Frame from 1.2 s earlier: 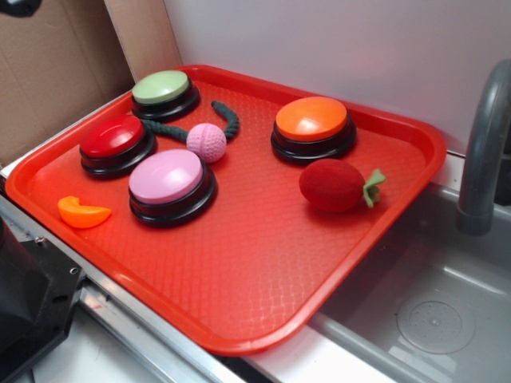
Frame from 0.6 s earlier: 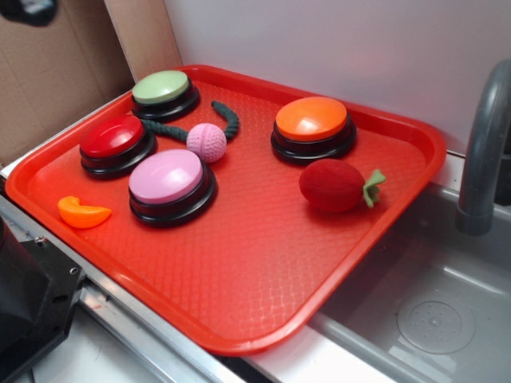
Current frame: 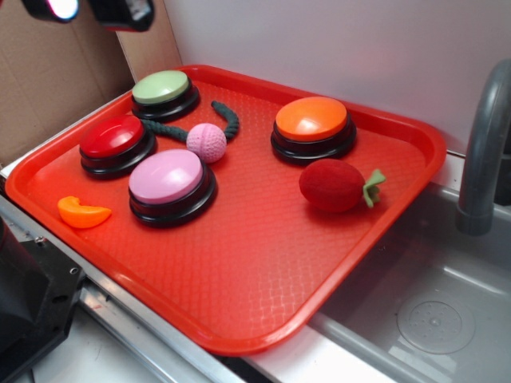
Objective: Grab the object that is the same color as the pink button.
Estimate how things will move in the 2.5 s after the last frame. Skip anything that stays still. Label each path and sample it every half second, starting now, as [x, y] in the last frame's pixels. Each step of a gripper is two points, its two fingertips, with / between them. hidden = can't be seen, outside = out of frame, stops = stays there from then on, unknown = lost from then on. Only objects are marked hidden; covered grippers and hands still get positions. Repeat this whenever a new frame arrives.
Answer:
robot's right gripper: [80, 30]/[139, 36] [139, 57]/[201, 62] [157, 96]/[215, 99] [169, 127]/[224, 131] [183, 143]/[229, 146] [193, 146]/[224, 147]

